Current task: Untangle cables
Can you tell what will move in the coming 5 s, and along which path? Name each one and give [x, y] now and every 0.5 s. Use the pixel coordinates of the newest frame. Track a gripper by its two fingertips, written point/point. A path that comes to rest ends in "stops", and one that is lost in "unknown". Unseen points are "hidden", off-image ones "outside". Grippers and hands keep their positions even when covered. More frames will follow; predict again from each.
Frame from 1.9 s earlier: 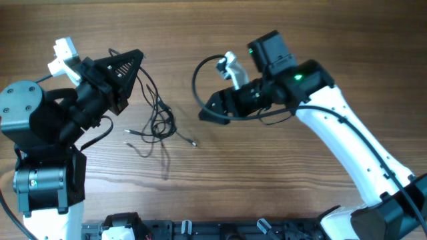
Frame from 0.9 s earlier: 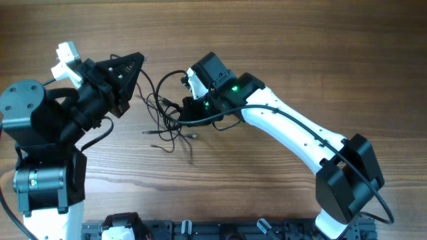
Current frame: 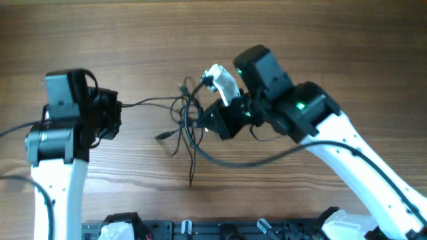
tangled black cables: [185, 120] [190, 124] [199, 120] [201, 121] [199, 128] [201, 130] [204, 127] [200, 132] [195, 129] [191, 125] [187, 120]
robot's left gripper: [118, 104]/[118, 104] [122, 115]/[133, 91] [158, 96]/[166, 89] [188, 105]/[197, 100] [181, 106]/[198, 104] [186, 108]/[201, 109] [188, 109]/[203, 111] [187, 109]/[200, 111] [192, 109]/[192, 109] [186, 105]/[186, 105] [176, 100]/[176, 100]
robot's right gripper: [199, 122]/[200, 122] [202, 126]/[203, 125] [217, 113]/[217, 113] [210, 113]/[211, 113] [206, 123]/[207, 123] [201, 126]/[201, 126] [211, 120]/[212, 120] [205, 127]/[205, 126] [207, 130]/[207, 130] [210, 130]/[210, 130] [218, 130]/[218, 130]

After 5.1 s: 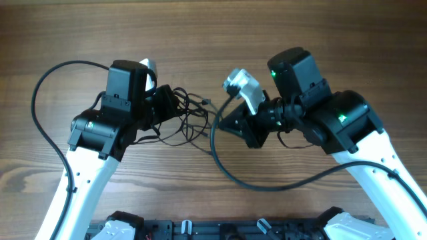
tangled black cables: [186, 119] [196, 112] [203, 111] [207, 114] [217, 118] [239, 120] [246, 123] [246, 123] [247, 122] [245, 121] [241, 120]
robot's left gripper: [175, 100]/[175, 100] [179, 96]/[179, 96] [192, 93]/[193, 93] [196, 95]/[197, 95] [169, 104]/[169, 104] [150, 110]/[150, 110] [152, 104]/[152, 104] [152, 110]/[159, 102] stops
robot's right gripper: [222, 124]/[222, 124] [235, 104]/[263, 103] [214, 120]/[235, 108] [215, 117]/[216, 116] [247, 109]/[247, 109] [277, 102]/[277, 102] [251, 93]/[258, 94] [251, 102]/[285, 106] [267, 102]/[289, 108] [267, 111]/[278, 113] [254, 105]/[255, 105]

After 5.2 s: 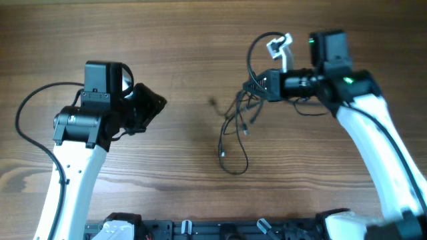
tangled black cables: [239, 120] [232, 120] [222, 125] [223, 136] [208, 149] [213, 144] [223, 134] [225, 128] [220, 124] [216, 121] [212, 120]
robot's left gripper: [158, 107]/[166, 99] [194, 99]/[203, 93] [202, 106]/[213, 100] [210, 105]/[223, 100] [222, 106]/[227, 104] [206, 105]/[206, 105] [180, 107]/[180, 107] [176, 113]/[192, 99] [193, 116]/[209, 104] [198, 115]/[213, 106] [193, 112]/[207, 104]
robot's right gripper: [244, 85]/[244, 85] [235, 106]/[235, 106] [224, 114]/[224, 114] [213, 122]/[213, 122] [208, 128]/[208, 128] [209, 129]/[209, 129] [221, 108]/[222, 108] [217, 92]/[217, 91] [215, 94]/[215, 94] [210, 88]/[210, 88] [208, 85]/[208, 85]

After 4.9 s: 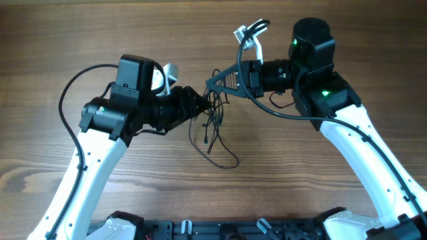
tangled black cables: [213, 120] [214, 120] [215, 120] [213, 120] [213, 121] [202, 116] [196, 116] [203, 120] [212, 129] stops
robot's left gripper: [193, 113]/[208, 104] [188, 110]/[203, 102] [194, 110]/[210, 105] [194, 109]/[208, 104] [203, 102]/[203, 102] [190, 104]/[191, 104] [182, 107]/[182, 107] [188, 106]/[188, 106] [202, 118]/[202, 118] [204, 121]/[204, 121] [207, 122]/[207, 122]
robot's right gripper: [208, 84]/[208, 84] [208, 86]/[208, 86] [209, 87]/[209, 87] [209, 90]/[209, 90] [211, 96]/[211, 96] [216, 98]/[216, 98] [262, 101]/[267, 103] [243, 95]/[258, 95] [221, 118]/[236, 105] [213, 128]/[223, 110] [215, 124]/[220, 116]

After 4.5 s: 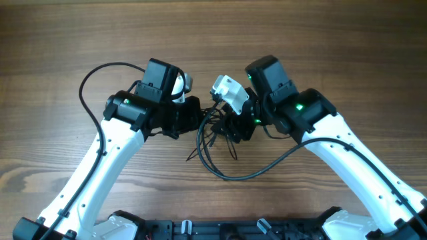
tangled black cables: [214, 133] [213, 132] [211, 131] [209, 130] [208, 128] [183, 123] [193, 121] [197, 122] stops
robot's left gripper: [204, 121]/[205, 121] [207, 122]/[207, 122] [207, 122]/[207, 122] [197, 115]/[197, 115] [191, 109]/[192, 108] [154, 116]/[154, 116] [177, 109]/[177, 109] [186, 110]/[186, 110] [181, 110]/[181, 110] [196, 115]/[196, 115] [179, 112]/[179, 112]
robot's right gripper: [213, 128]/[223, 110] [216, 123]/[219, 116] [216, 116]/[216, 116] [212, 111]/[213, 111] [205, 97]/[206, 96] [276, 71]/[276, 71] [241, 94]/[253, 88] [218, 106]/[243, 102] [220, 101]/[247, 108] [220, 105]/[247, 110] [216, 110]/[241, 110]

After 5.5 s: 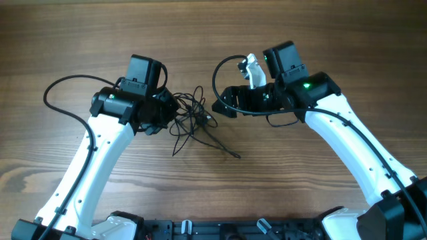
tangled black cables: [193, 119] [190, 118] [193, 118] [206, 120] [219, 123] [216, 118] [210, 119] [206, 121] [202, 123] [199, 122] [197, 121]
robot's left gripper: [172, 113]/[172, 113] [166, 112]/[166, 112] [180, 114]/[180, 114] [202, 107]/[202, 107] [216, 101]/[216, 101] [218, 84]/[218, 84] [188, 88]/[188, 88] [153, 106]/[155, 103] [135, 125]/[158, 100] [135, 124]/[158, 100] [147, 120]/[170, 98]
robot's right gripper: [214, 108]/[238, 107] [215, 112]/[237, 112] [220, 116]/[232, 113] [218, 116]/[232, 110] [230, 97]/[260, 96] [228, 97]/[244, 97] [251, 103]/[251, 103] [262, 83]/[281, 88] [223, 100]/[250, 100] [221, 108]/[236, 109] [222, 104]/[222, 104]

